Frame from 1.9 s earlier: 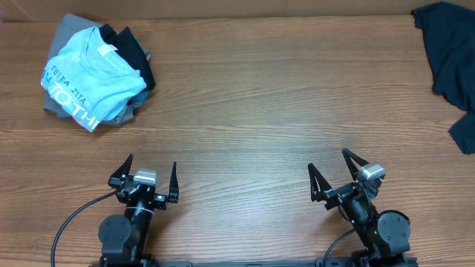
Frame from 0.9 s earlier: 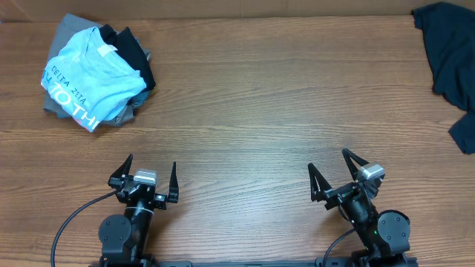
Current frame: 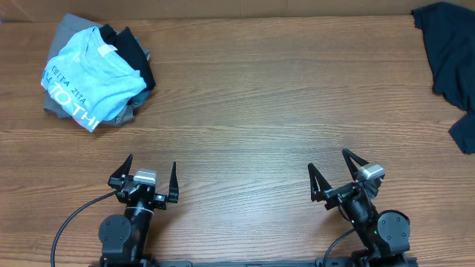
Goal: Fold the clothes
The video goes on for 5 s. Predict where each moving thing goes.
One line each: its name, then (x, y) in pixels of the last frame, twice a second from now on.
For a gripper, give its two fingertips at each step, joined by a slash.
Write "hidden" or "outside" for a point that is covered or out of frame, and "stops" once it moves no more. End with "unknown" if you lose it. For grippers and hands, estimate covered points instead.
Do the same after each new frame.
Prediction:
robot's left gripper: (132, 157)/(173, 162) (132, 157)/(173, 162) (132, 157)/(173, 162) (132, 157)/(173, 162) (140, 155)/(179, 164) (139, 142)/(181, 155) (147, 101)/(185, 106) (161, 102)/(195, 107) stops
robot's right gripper: (310, 165)/(343, 151) (310, 165)/(343, 151) (310, 165)/(343, 151) (310, 165)/(343, 151) (308, 166)/(340, 151) (313, 168)/(344, 149) (309, 138)/(341, 137) (381, 87)/(406, 107) (464, 115)/(473, 141) (466, 131)/(473, 152) (431, 122)/(431, 122)

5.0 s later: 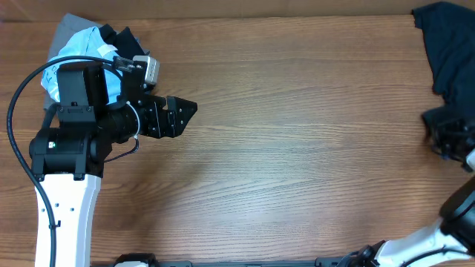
dark navy t-shirt: (453, 67) (400, 86) (346, 104) (292, 123) (292, 123) (332, 137) (358, 146) (358, 146) (358, 146) (377, 146) (395, 147)
robot's left gripper: (164, 102)/(193, 105) (133, 74)/(168, 77) (124, 66)/(164, 71) (173, 88)/(212, 100) (190, 91)/(226, 101) (190, 88)/(227, 99) (203, 93)/(238, 106) (224, 100)/(256, 113) (225, 106)/(257, 119) stops
robot's right gripper: (431, 122)/(431, 122) (281, 110)/(282, 110) (273, 113)/(307, 115) (374, 127)/(391, 148) (368, 138)/(374, 145) (442, 167)/(444, 171) (414, 110)/(428, 128) (353, 91)/(374, 101) (369, 99)/(390, 109) (380, 110)/(380, 110) outside

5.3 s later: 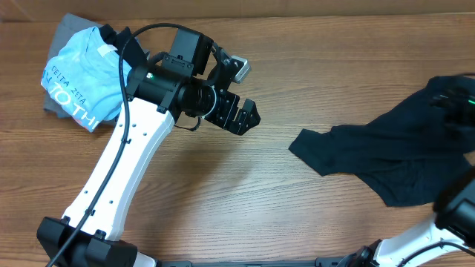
dark navy t-shirt: (407, 147) (384, 111) (348, 72) (298, 37) (298, 37) (298, 37) (298, 37) (318, 57) (343, 81) (364, 101) (364, 101)
robot's left gripper: (225, 106)/(257, 119) (225, 107)/(257, 120) (226, 105)/(258, 118) (225, 102)/(258, 116) (230, 89)/(262, 104) (234, 90)/(266, 105) (235, 90)/(266, 104) (228, 87)/(260, 102) (252, 96)/(278, 108) (277, 96)/(299, 102) (287, 96)/(301, 97)
robot's right gripper: (426, 102)/(440, 121) (364, 125)/(378, 137) outside/(335, 5) (326, 61)/(339, 83) (340, 54)/(356, 68) (340, 55)/(352, 70) (334, 62)/(334, 62) (388, 82)/(388, 82) (421, 82)/(436, 103) (407, 87)/(422, 107) (402, 94)/(417, 114)

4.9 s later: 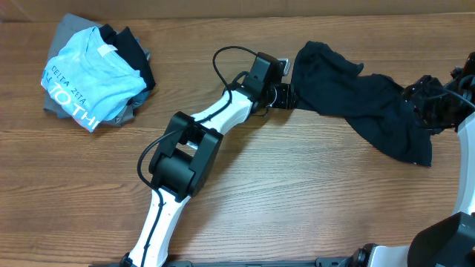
dark navy t-shirt: (364, 101) (364, 101) (329, 109) (226, 107) (210, 85) (227, 80) (234, 87) (237, 76) (280, 72) (254, 85) hidden
robot's left gripper: (284, 95)/(299, 96) (298, 105)/(298, 105) (249, 89)/(249, 89) (198, 41)/(198, 41) outside outside outside outside outside outside outside
robot's right gripper: (402, 94)/(417, 114) (402, 94)/(417, 114) (401, 101)/(416, 121) (358, 118)/(376, 130) (309, 126)/(327, 132) (275, 124)/(294, 131) (299, 118)/(299, 118) (295, 116)/(306, 127) (268, 125)/(285, 133) (265, 115)/(281, 116) (244, 130)/(260, 125)

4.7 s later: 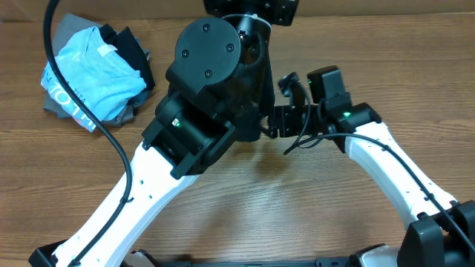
dark navy t-shirt: (249, 89) hidden hidden hidden hidden hidden (309, 103) (275, 79) (235, 76) (211, 91) (194, 103)
robot's left gripper: outside outside outside outside outside outside (227, 69)/(227, 69) outside (164, 23)/(164, 23) (156, 26)/(156, 27) (165, 19)/(165, 19)
robot's right gripper: (252, 126)/(267, 123) (246, 127)/(262, 121) (226, 141)/(246, 126) (238, 122)/(250, 116) (279, 106)/(279, 106) (366, 85)/(366, 85) (412, 85)/(412, 85) (458, 12)/(458, 13) (426, 52)/(426, 52) (342, 85)/(355, 90) (257, 116)/(273, 119)

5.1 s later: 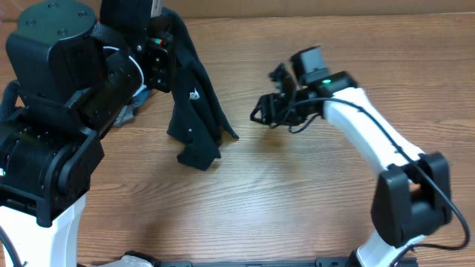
dark navy t-shirt: (194, 104) (191, 99) (189, 98) (202, 100) (225, 107) (285, 128) (291, 96) (295, 38) (283, 66) (279, 76) (279, 76)
robot's left gripper: (164, 18)/(164, 18) (162, 11)/(162, 11) (160, 8)/(161, 8) (157, 7)/(157, 7) (145, 28)/(145, 29) (109, 58)/(109, 58) outside outside (203, 87)/(203, 87) (204, 96)/(204, 96) (203, 115)/(203, 115)
robot's right gripper: (251, 119)/(268, 118) (230, 133)/(245, 122) (217, 131)/(229, 121) (249, 125)/(249, 125) (350, 73)/(350, 73) (418, 85)/(418, 85) (385, 9)/(385, 9) (436, 37)/(437, 37) (382, 103)/(383, 103) (337, 126)/(351, 133) (331, 129)/(343, 137)

